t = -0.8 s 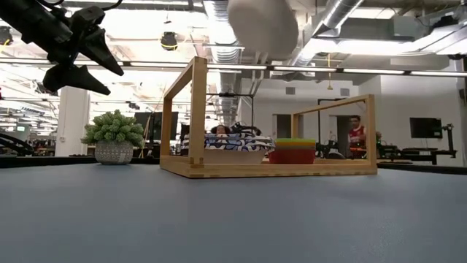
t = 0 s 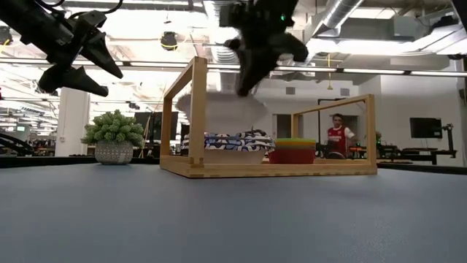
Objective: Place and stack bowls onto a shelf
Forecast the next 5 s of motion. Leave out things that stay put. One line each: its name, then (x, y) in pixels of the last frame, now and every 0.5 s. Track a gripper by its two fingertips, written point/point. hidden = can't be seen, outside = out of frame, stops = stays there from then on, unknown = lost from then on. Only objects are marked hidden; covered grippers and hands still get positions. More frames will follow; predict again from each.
white bowl with blue patterned rim: (223, 112) (229, 131) (229, 143) stops
robot's left gripper: (109, 94)/(123, 78) (107, 96)/(121, 80) (107, 96)/(121, 80) (106, 97)/(119, 80) (132, 58)/(138, 36) (111, 27)/(110, 2) (113, 61)/(112, 39) (122, 87)/(120, 65) (121, 84)/(117, 62) stops
robot's right gripper: (244, 94)/(244, 94) (248, 115)/(246, 114) (254, 111)/(248, 110) (279, 10)/(276, 17) outside outside (385, 1)/(375, 15) (373, 38)/(366, 50) (362, 65)/(358, 75) (361, 69)/(358, 78) (362, 71)/(358, 79)

